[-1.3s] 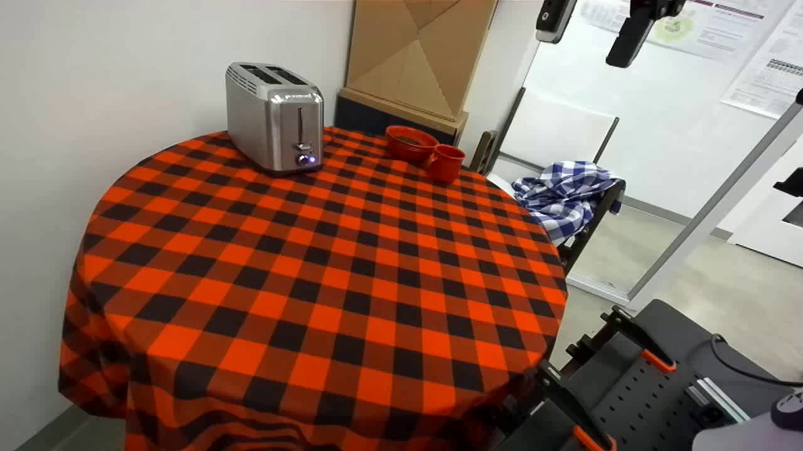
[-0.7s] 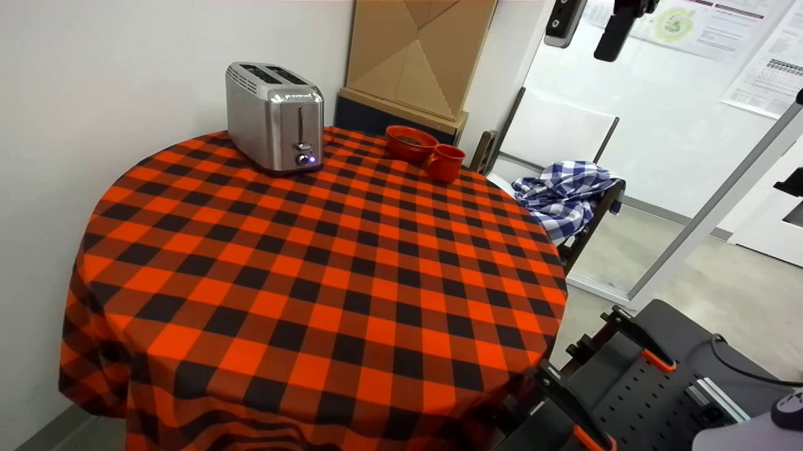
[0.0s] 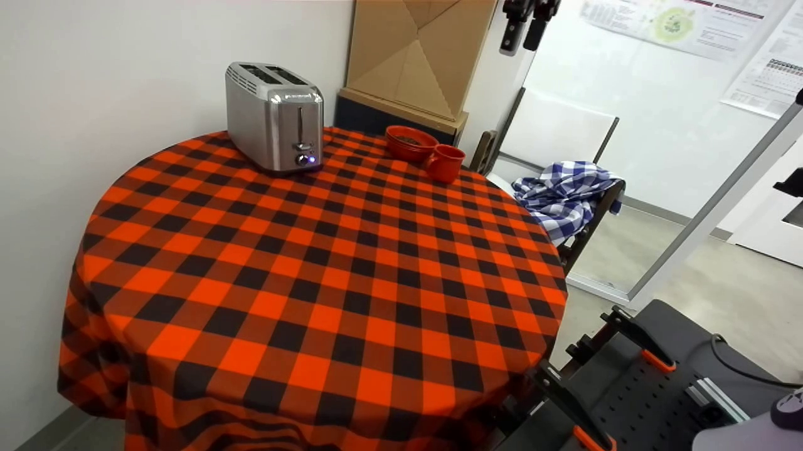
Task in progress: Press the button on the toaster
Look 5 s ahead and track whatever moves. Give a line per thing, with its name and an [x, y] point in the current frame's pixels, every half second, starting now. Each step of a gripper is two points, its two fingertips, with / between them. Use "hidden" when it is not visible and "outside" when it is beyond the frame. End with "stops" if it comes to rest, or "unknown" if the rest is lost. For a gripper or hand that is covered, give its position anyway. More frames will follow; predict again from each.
gripper: [528, 49]/[506, 55] [453, 57]/[429, 69] [413, 83]/[389, 95] [398, 100]/[374, 114] [399, 101]/[375, 115] [383, 106]/[357, 119] [375, 113]/[348, 126] [352, 119]/[325, 135] [346, 128]/[324, 145] [345, 135]/[326, 154] [346, 134]/[328, 153]

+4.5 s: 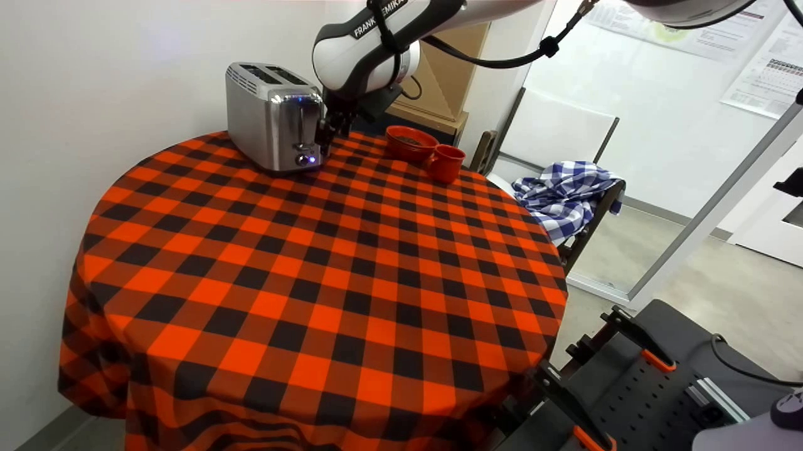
toaster lever: [302, 147] [302, 147] [302, 147] [302, 147] [302, 147] [302, 145] [303, 129] [304, 118] stops
gripper: [345, 135]/[327, 154] [346, 134]/[327, 153] [346, 139]/[327, 157] [341, 140]/[320, 158] [342, 146]/[321, 164] [341, 147]/[318, 164] [339, 147]/[316, 163] [340, 148]/[316, 164] [349, 148]/[327, 163] [367, 125]/[341, 134] [358, 101]/[320, 105]

